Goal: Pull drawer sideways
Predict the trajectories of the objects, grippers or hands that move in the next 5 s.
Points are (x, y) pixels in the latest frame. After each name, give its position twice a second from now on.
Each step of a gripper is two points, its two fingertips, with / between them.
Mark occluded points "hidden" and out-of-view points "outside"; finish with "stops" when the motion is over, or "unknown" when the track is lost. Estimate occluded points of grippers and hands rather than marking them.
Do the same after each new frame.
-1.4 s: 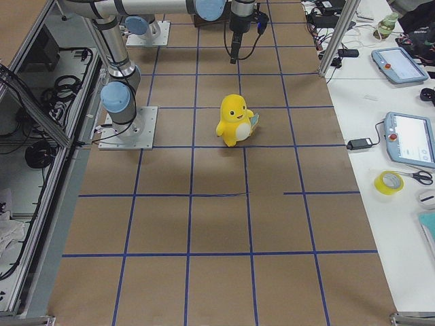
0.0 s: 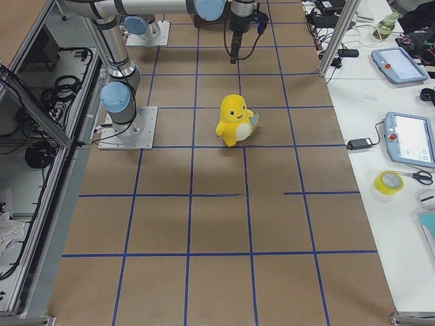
robot's left gripper: outside outside/(226, 8) (224, 0)/(224, 17) outside/(226, 13) outside/(225, 9) outside/(223, 12) outside/(225, 7) outside/(226, 3) outside/(227, 3) outside/(226, 3) outside

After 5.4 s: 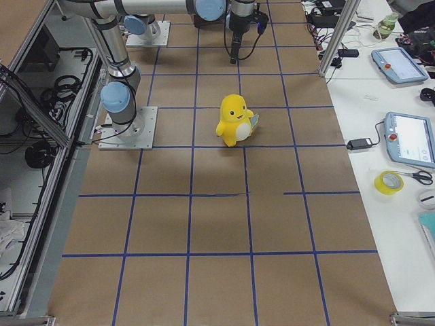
robot's left gripper: outside outside outside outside/(229, 1) (231, 1)/(231, 4) (232, 1)/(231, 5) (234, 4)/(233, 7) (235, 6)/(234, 9) stops

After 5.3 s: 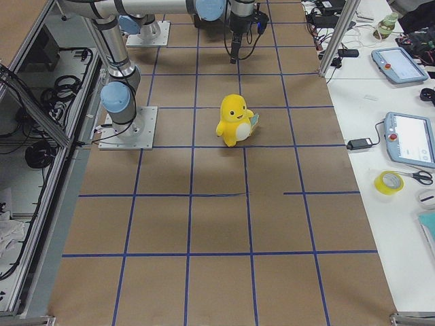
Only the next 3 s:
robot's left gripper: (236, 6)/(235, 14) (236, 1)/(234, 17) (236, 8)/(235, 24) outside/(233, 12) outside outside outside

